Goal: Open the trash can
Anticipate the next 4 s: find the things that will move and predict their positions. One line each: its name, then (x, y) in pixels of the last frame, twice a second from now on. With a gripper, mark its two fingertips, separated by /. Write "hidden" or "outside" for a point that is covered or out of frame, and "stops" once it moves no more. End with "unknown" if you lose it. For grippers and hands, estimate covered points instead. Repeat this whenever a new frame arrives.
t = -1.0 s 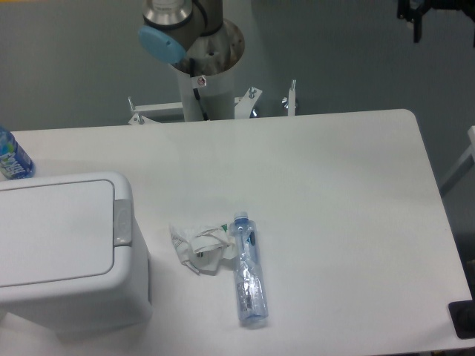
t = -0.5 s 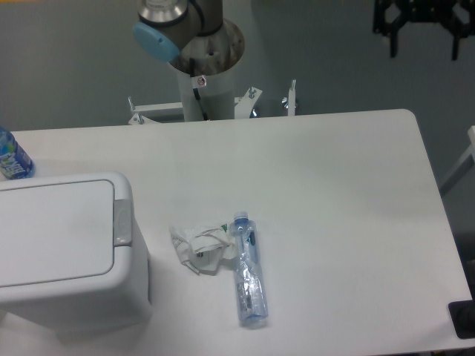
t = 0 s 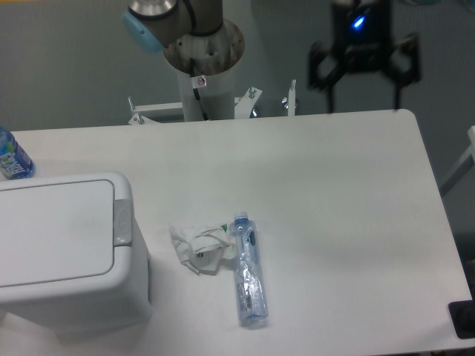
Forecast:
white trash can lid: (53, 233) (53, 233) (53, 233) (53, 233) (53, 233) (53, 233) (53, 233) (37, 221) hidden
gripper: (397, 103)/(337, 106) (285, 189)/(225, 195) (219, 230)/(158, 234) (190, 232)/(130, 235) (186, 232)/(127, 235) (187, 234)/(127, 237) (187, 236)/(128, 239) (187, 236)/(128, 239) (250, 211)/(187, 220)

